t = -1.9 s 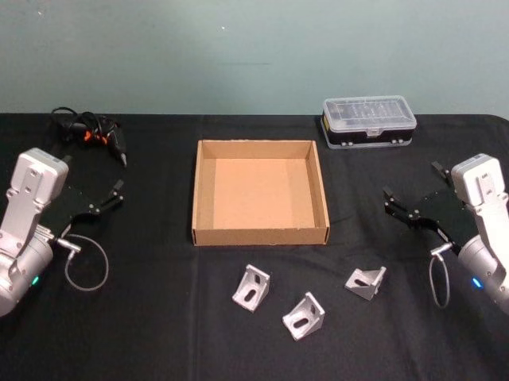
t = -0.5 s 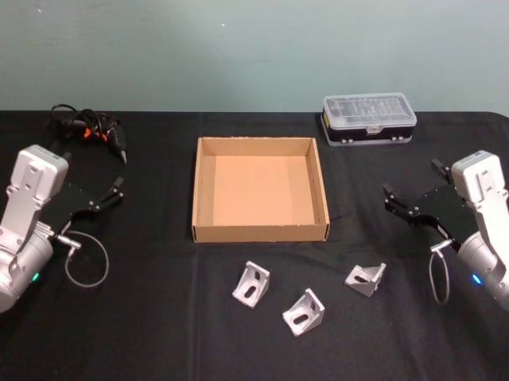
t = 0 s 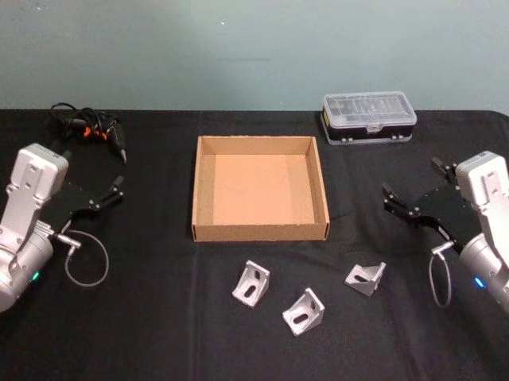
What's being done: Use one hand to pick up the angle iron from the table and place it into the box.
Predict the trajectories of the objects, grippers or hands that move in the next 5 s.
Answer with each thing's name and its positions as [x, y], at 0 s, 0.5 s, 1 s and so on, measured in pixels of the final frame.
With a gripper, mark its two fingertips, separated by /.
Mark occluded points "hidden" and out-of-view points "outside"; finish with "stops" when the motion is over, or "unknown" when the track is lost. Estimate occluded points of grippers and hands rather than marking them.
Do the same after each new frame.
silver angle bracket: [367, 280] [367, 280] [367, 280] [367, 280] [367, 280] [367, 280] [367, 280] [367, 278] [368, 273] [370, 240] [349, 193]
robot's right gripper: [388, 189]/[434, 164] [388, 208]/[435, 180] [375, 274]/[413, 240] [362, 291]/[397, 261] [353, 295]/[387, 262] [352, 291]/[386, 258] [353, 290]/[384, 259] [360, 282]/[376, 266] [361, 282]/[376, 266] [364, 252]/[380, 237] [346, 198]/[362, 183]

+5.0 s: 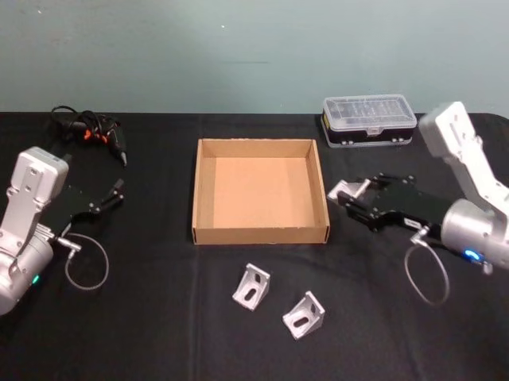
silver angle bracket: [349, 193] [313, 167] [297, 165] [285, 164] [286, 168] [287, 172] [287, 174] [286, 179] stops
robot's right gripper: [346, 198]/[362, 183] [308, 167]/[322, 153] [287, 160]/[301, 148] [277, 167]/[291, 156] [278, 171]/[292, 159] [279, 175]/[293, 164] [279, 176]/[293, 165] [273, 181]/[298, 161] [273, 177]/[304, 153] [274, 184]/[305, 155] [299, 230]/[328, 192]

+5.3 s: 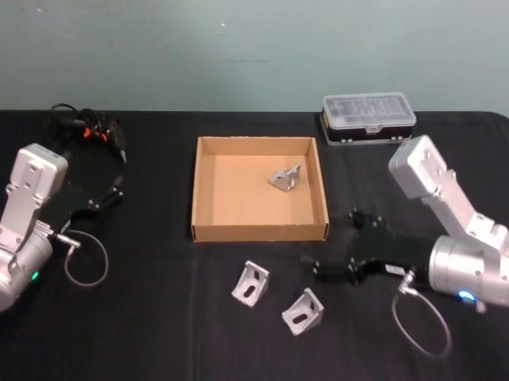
silver angle bracket: [305, 314] [305, 314] [305, 314] [305, 314] [305, 314] [305, 314] [306, 315] [307, 314] [305, 282] [302, 242] [297, 206]
robot's right gripper: [307, 262]/[335, 221] [311, 316]/[340, 273] [306, 329]/[334, 287] [302, 317]/[331, 277] [299, 317]/[328, 278] [300, 314]/[325, 281] [308, 304]/[319, 289] [314, 298]/[317, 295] [312, 291]/[314, 288] [315, 242]/[318, 239] [303, 184]/[306, 181]

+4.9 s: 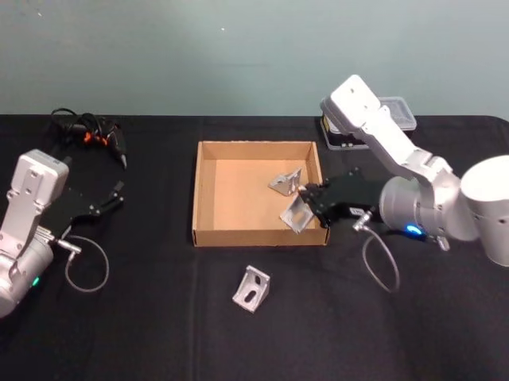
silver angle bracket: [300, 210] [285, 187] [276, 187] [272, 190] [272, 197] stops
robot's right gripper: [307, 192]/[310, 189] [292, 171]/[295, 168] [282, 173]/[285, 170] [279, 176]/[281, 174] [275, 178]/[283, 170] [267, 185]/[290, 163] [262, 186]/[294, 155] [262, 186]/[294, 152] [261, 226]/[291, 187] [249, 269]/[277, 226] [243, 291]/[267, 248]

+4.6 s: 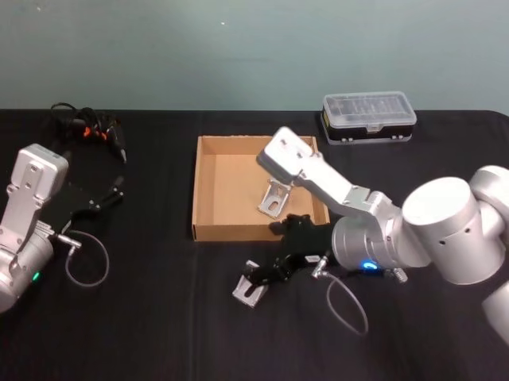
silver angle bracket: [252, 286] [252, 286] [252, 286] [252, 286] [252, 283] [251, 281] [251, 270] [246, 217] [236, 187] [232, 186] [233, 190]
robot's right gripper: [247, 274]/[274, 231] [244, 293]/[267, 250] [244, 293]/[268, 251] [246, 287]/[265, 255] [253, 277]/[260, 264] [257, 272]/[259, 268] [256, 258]/[258, 254] [254, 205]/[256, 202] [243, 170]/[246, 167] [237, 173]/[239, 170] [239, 177]/[241, 174]

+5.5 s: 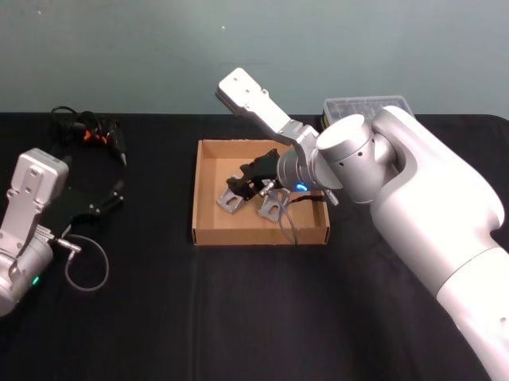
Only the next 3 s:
robot's right gripper: [233, 180]/[244, 170] [226, 188]/[250, 163] [229, 182]/[260, 149] [242, 170]/[279, 135] [257, 172]/[298, 140] [263, 175]/[305, 145] [262, 175]/[304, 144]

